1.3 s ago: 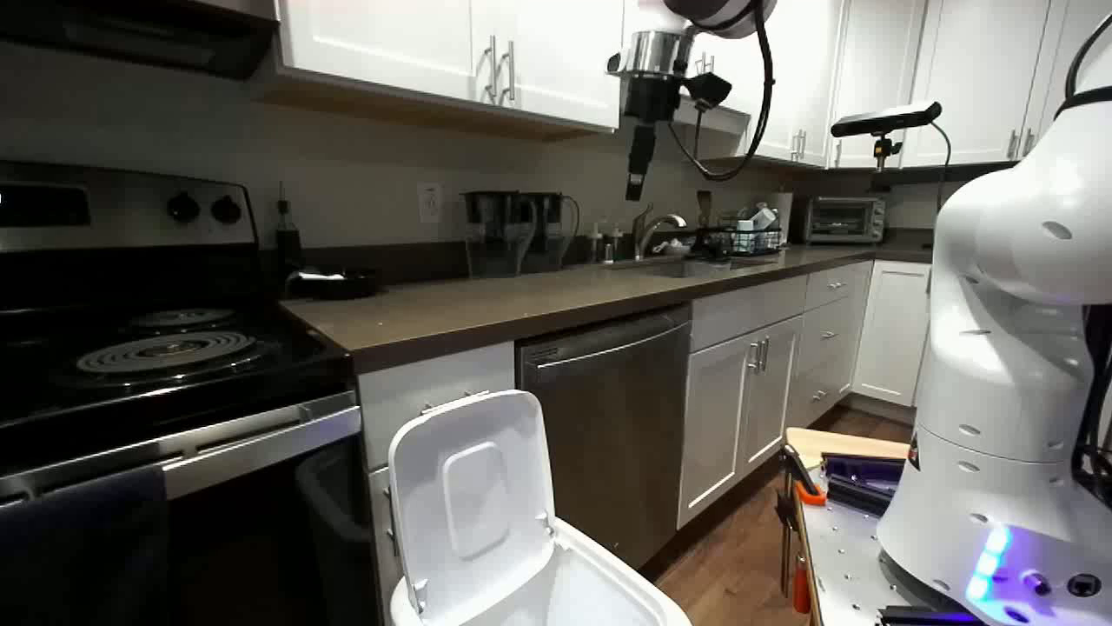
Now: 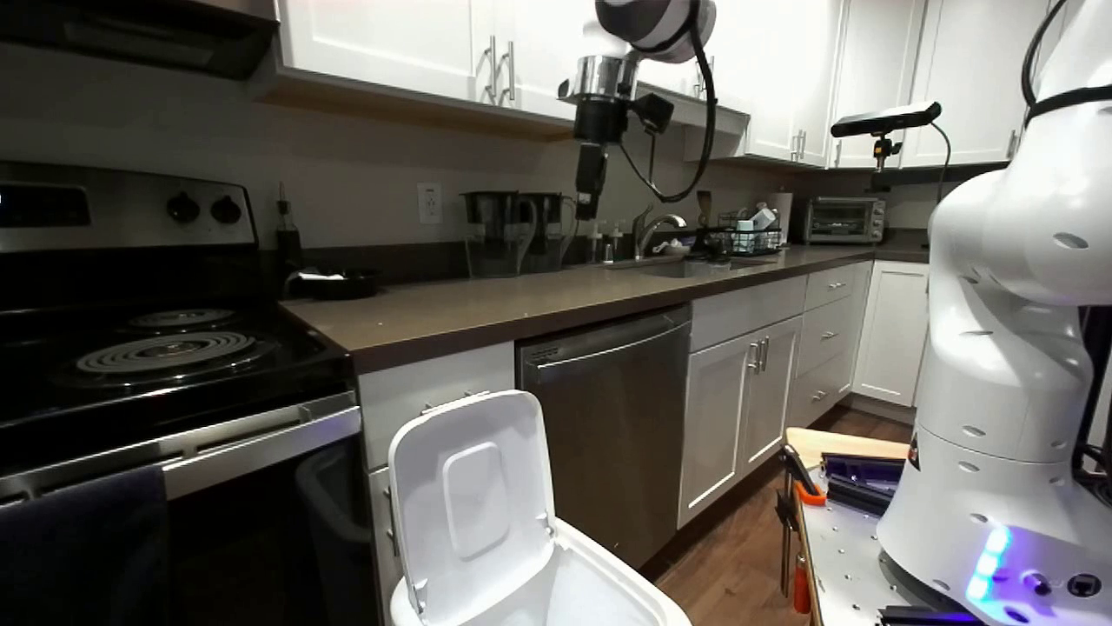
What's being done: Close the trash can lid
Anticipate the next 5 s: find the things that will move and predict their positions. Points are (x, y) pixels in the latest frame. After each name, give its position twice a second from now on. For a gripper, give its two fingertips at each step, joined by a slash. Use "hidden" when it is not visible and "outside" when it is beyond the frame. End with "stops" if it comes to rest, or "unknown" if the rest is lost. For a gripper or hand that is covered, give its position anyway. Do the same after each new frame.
white trash can lid: (473, 501) (473, 501) (473, 501) (473, 501) (473, 501) (473, 501) (473, 501) (474, 501) (480, 503) (491, 511) (505, 526)
black robot gripper: (582, 219)/(591, 216) (510, 243)/(531, 240) (467, 275)/(494, 273) (448, 306)/(478, 303) (451, 327)/(482, 323) (455, 350)/(485, 345) (455, 372)/(477, 368) (455, 394)/(469, 391) (455, 416)/(465, 412) (473, 447)/(481, 443) (508, 491)/(517, 485)

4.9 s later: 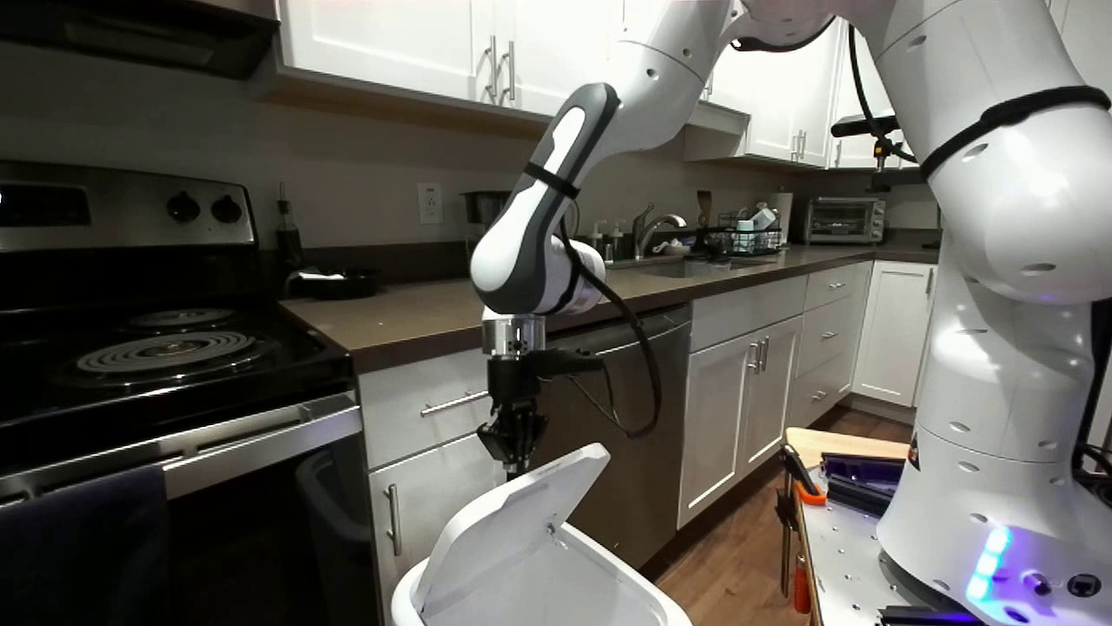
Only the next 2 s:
white trash can lid: (504, 523) (506, 532) (509, 540) (522, 563) (537, 588)
black robot gripper: (511, 485)/(520, 480) (501, 506)/(510, 500) (491, 526)/(500, 521) (505, 559)/(512, 555) (521, 595)/(528, 591)

